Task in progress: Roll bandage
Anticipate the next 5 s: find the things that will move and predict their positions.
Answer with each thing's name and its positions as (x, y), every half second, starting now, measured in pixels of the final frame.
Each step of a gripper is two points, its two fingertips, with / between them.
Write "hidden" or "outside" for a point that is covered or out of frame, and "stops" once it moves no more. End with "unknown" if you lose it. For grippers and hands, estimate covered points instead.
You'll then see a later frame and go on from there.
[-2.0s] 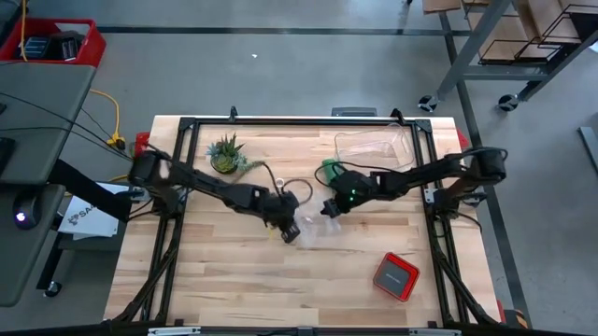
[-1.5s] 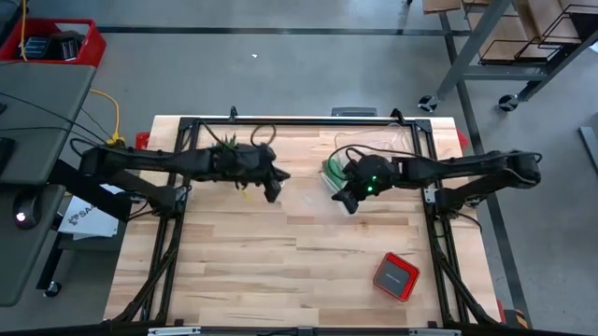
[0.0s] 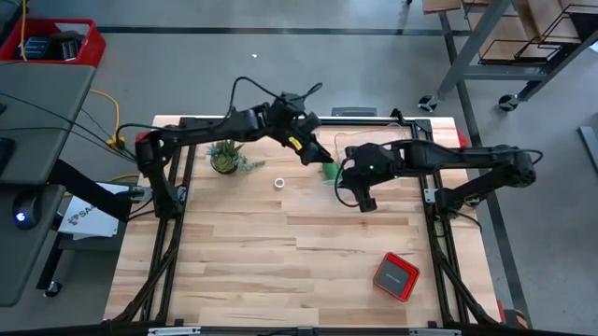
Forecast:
robot's left gripper: (329, 157)/(332, 162) (330, 170)/(333, 180) (330, 175)/(333, 186) (329, 177)/(332, 187) (329, 176)/(332, 186) (331, 168)/(331, 180) (335, 167)/(336, 180) (336, 173)/(337, 186) (340, 160)/(342, 173) (339, 171)/(340, 184) (337, 176)/(339, 188)

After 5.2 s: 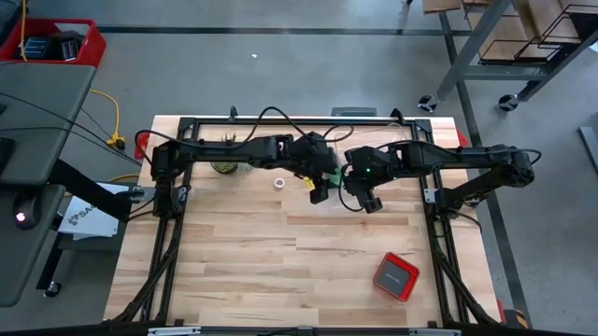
clear plastic zip bag: (340, 189) (342, 199) (330, 176) (317, 168) (303, 160) (290, 153) (283, 149) (284, 149) (285, 149) stops
robot's left gripper: (336, 173)/(337, 186) (333, 177)/(333, 179) (328, 156)/(328, 156) (323, 160)/(323, 160) (305, 162)/(305, 162) (283, 151)/(283, 151) (274, 147)/(274, 147) (274, 147)/(274, 147) (278, 146)/(278, 146) stops
robot's right gripper: (344, 187)/(344, 187) (342, 184)/(342, 184) (344, 186)/(344, 186) (336, 183)/(336, 181) (340, 161)/(344, 147) (335, 165)/(343, 157) (324, 181)/(333, 176) (337, 174)/(347, 167) (323, 185)/(332, 176) (337, 185)/(348, 180) (338, 175)/(348, 168)

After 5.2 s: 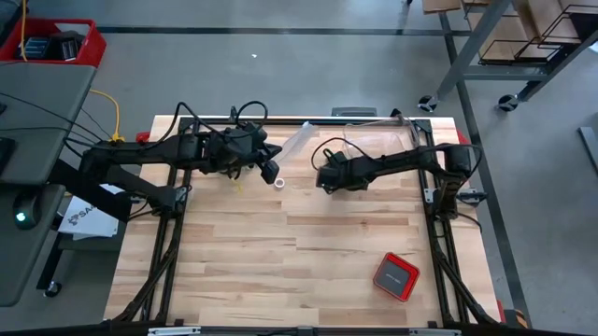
green bandage roll: (336, 173) (336, 171) (332, 176) (326, 182) (322, 185) (318, 188) (317, 189) (317, 189) (317, 189) (317, 186) (323, 169)
clear plastic zip bag: (289, 147) (290, 147) (291, 150) (291, 150) (291, 151) (291, 151) (289, 157) (286, 164) (283, 167) (285, 166) (295, 165)
clear plastic container: (380, 144) (379, 140) (376, 134) stops
robot's left gripper: (281, 147)/(281, 147) (281, 148)/(281, 148) (282, 151)/(282, 151) (282, 151)/(282, 151) (282, 150)/(282, 151) (282, 151)/(282, 151) (283, 156)/(283, 156) (273, 166)/(273, 166) (274, 168)/(274, 168) (271, 166)/(271, 166) (280, 171)/(280, 171)
robot's right gripper: (339, 175)/(349, 169) (331, 187)/(340, 182) (326, 190)/(336, 184) (312, 204)/(319, 197) (317, 187)/(324, 179) (316, 184)/(322, 176) (314, 188)/(320, 179) (318, 184)/(324, 175) (320, 192)/(326, 183) (323, 196)/(328, 188) (330, 176)/(331, 174)

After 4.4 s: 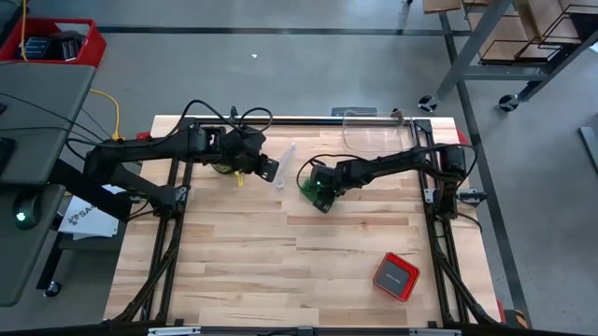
green bandage roll: (316, 189) (322, 172) (328, 151) (328, 139) (329, 131) (333, 126) (335, 125) (334, 137) (332, 156) (335, 160) (338, 163)
clear plastic zip bag: (283, 166) (293, 165) (309, 160) (328, 164) (336, 167) (326, 153) (326, 141) (330, 125) (331, 117) (332, 117) (329, 125)
robot's left gripper: (273, 166)/(273, 166) (276, 170)/(276, 170) (312, 174)/(312, 174) (328, 170)/(328, 170) (332, 157)/(332, 157) (327, 144)/(327, 144) (322, 128)/(322, 128) (317, 128)/(317, 128) (316, 138)/(316, 138) (317, 142)/(317, 142) (327, 157)/(327, 157)
robot's right gripper: (322, 197)/(328, 189) (328, 180)/(329, 179) (336, 159)/(337, 158) (330, 142)/(331, 141) (329, 141)/(330, 140) (333, 133)/(334, 132) (335, 136)/(336, 135) (335, 147)/(336, 146) (337, 167)/(337, 167) (337, 165)/(338, 165) (336, 174)/(337, 174)

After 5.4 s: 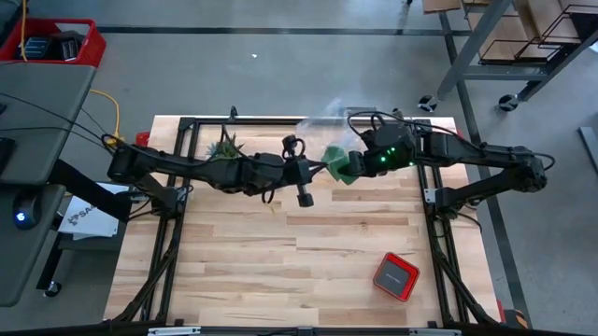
clear plastic zip bag: (327, 132) (329, 136) (331, 141) (336, 144) (342, 147) (336, 135) (323, 139) (322, 150) (329, 157) (334, 164) (341, 168)
robot's left gripper: (327, 164)/(327, 164) (326, 160)/(326, 160) (328, 170)/(328, 170) (322, 163)/(322, 163) (326, 153)/(326, 153) (324, 155)/(324, 155) (329, 164)/(329, 164) (334, 183)/(334, 183) (335, 190)/(335, 190) (338, 186)/(338, 186) (337, 179)/(337, 179)
robot's right gripper: (341, 172)/(342, 172) (337, 177)/(338, 177) (337, 177)/(337, 177) (345, 173)/(345, 173) (333, 177)/(333, 177) (338, 172)/(339, 172) (335, 167)/(336, 167) (337, 173)/(337, 174) (333, 167)/(334, 167) (334, 174)/(341, 178) (348, 173)/(353, 180)

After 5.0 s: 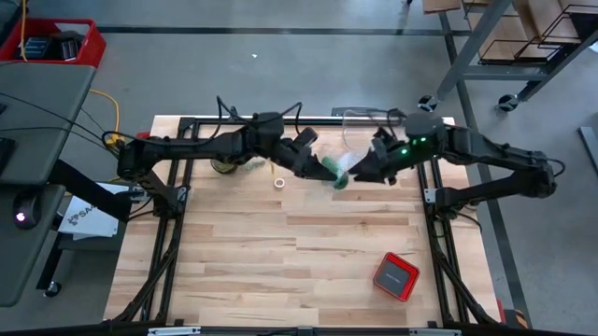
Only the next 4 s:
green bandage roll: (335, 174) (336, 174) (329, 176) (324, 182) (329, 184) (337, 181) (338, 180) (330, 178) (329, 177)
clear plastic zip bag: (341, 168) (337, 175) (329, 180) (323, 185) (329, 182) (339, 175) (340, 173) (332, 170) (330, 169)
robot's left gripper: (337, 179)/(337, 179) (336, 163)/(336, 163) (321, 167)/(321, 167) (319, 165)/(319, 165) (321, 159)/(321, 159) (313, 192)/(313, 192) (292, 193)/(292, 197) (306, 167)/(307, 172) (310, 159)/(312, 163)
robot's right gripper: (348, 173)/(353, 180) (364, 150)/(366, 152) (358, 154)/(357, 138) (342, 165)/(337, 148) (343, 166)/(342, 165) (359, 162)/(359, 162) (357, 161)/(357, 161) (347, 157)/(347, 157) (347, 157)/(347, 157)

